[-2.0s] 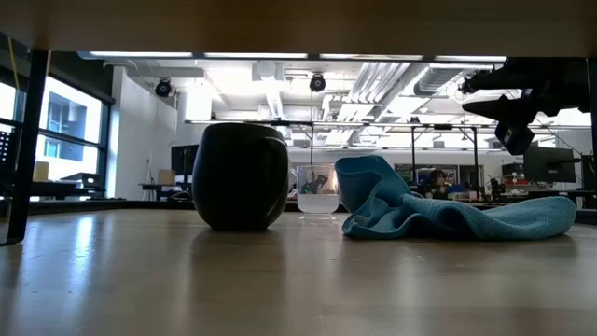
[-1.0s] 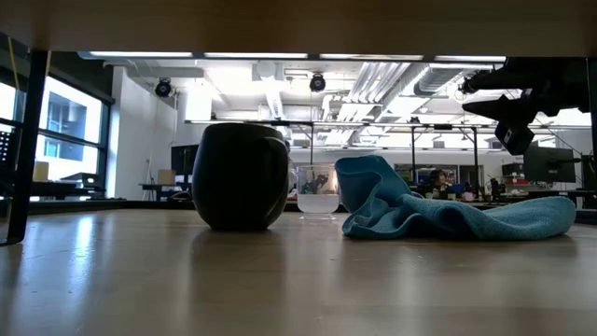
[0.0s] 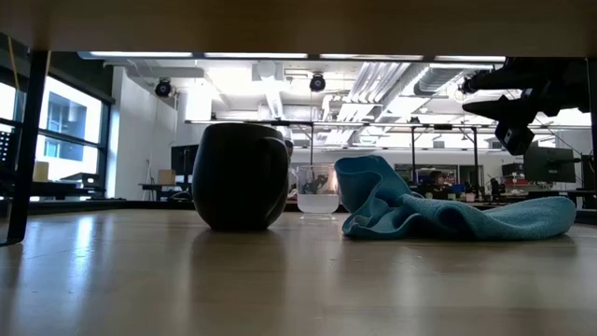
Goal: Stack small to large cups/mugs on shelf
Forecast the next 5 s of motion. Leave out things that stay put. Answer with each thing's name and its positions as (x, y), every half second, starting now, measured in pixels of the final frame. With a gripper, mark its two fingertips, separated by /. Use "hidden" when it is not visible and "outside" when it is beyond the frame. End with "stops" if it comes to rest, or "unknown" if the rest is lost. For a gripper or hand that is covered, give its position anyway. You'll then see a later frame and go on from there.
robot's left gripper: outside outside outside outside outside outside outside outside outside (153, 1)/outside (160, 22)/(156, 5)
robot's right gripper: (467, 90)/(461, 109) (467, 91)/(461, 109) (463, 91)/(459, 109) (461, 89)/(457, 108) (462, 55)/(455, 74) (466, 36)/(457, 55) (472, 15)/(462, 35) (456, 2)/(446, 23) outside/(394, 14) (351, 5)/(351, 24) (316, 15)/(317, 34)

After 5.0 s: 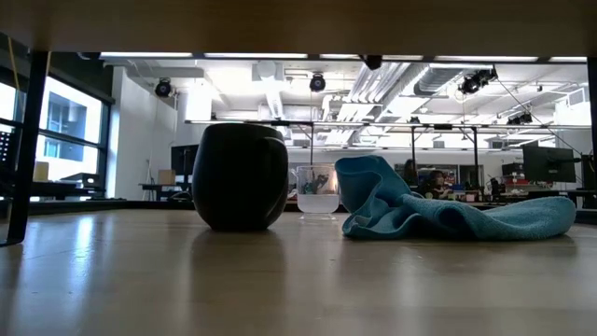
robot's left gripper: (160, 22)/(156, 5) outside (188, 12)/(184, 2) (196, 0)/outside (168, 3)/outside (163, 0)/outside (164, 3)/outside (166, 9)/outside stops
robot's right gripper: (316, 15)/(317, 34) (305, 4)/(305, 24) (308, 6)/(308, 27) (309, 14)/(310, 34) (306, 34)/(305, 52) (272, 65)/(273, 81) (251, 95)/(255, 107) (254, 114)/(257, 123) (245, 107)/(248, 115) (240, 123)/(243, 131) (248, 138)/(252, 144)

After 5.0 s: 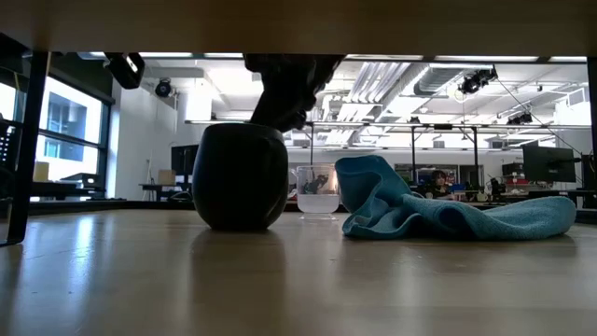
black rounded mug: (241, 176) (245, 175) (249, 173) (243, 175) (240, 176) (240, 176) (240, 176) (240, 176) (244, 173) (255, 171) (280, 170)
robot's right gripper: (248, 138)/(252, 144) (261, 148)/(265, 154) (272, 154)/(276, 161) (270, 136)/(273, 141) (247, 118)/(251, 126) (238, 132)/(241, 141) (239, 137)/(241, 144) (237, 146)/(240, 152) (244, 152)/(244, 153) (260, 158)/(260, 158) (276, 157)/(276, 157)

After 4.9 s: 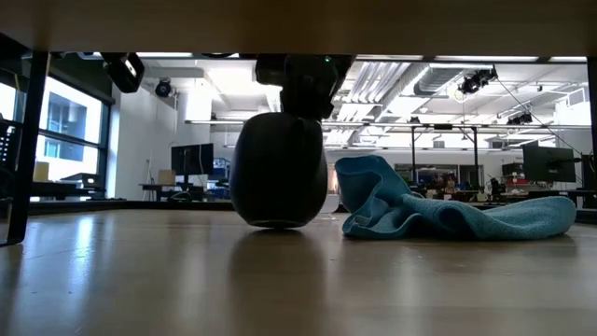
black rounded mug: (279, 170) (284, 169) (292, 164) (298, 169) (301, 172) (305, 169) (304, 146) (309, 110) (313, 86) (317, 65) (321, 44)
robot's right gripper: (275, 157)/(275, 157) (285, 162)/(285, 162) (294, 150)/(294, 150) (300, 154)/(300, 154) (302, 155)/(302, 155) (306, 156)/(306, 156) (304, 131)/(304, 131) (313, 105)/(313, 105) (317, 77)/(317, 77) (323, 70)/(323, 70) (329, 45)/(329, 45)

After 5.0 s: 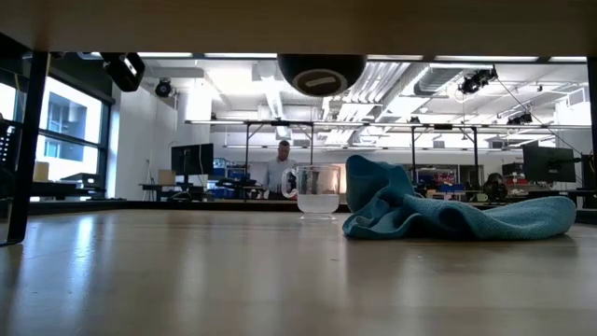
robot's right gripper: (329, 45)/(329, 45) (332, 17)/(332, 17) outside outside outside outside outside outside outside outside outside

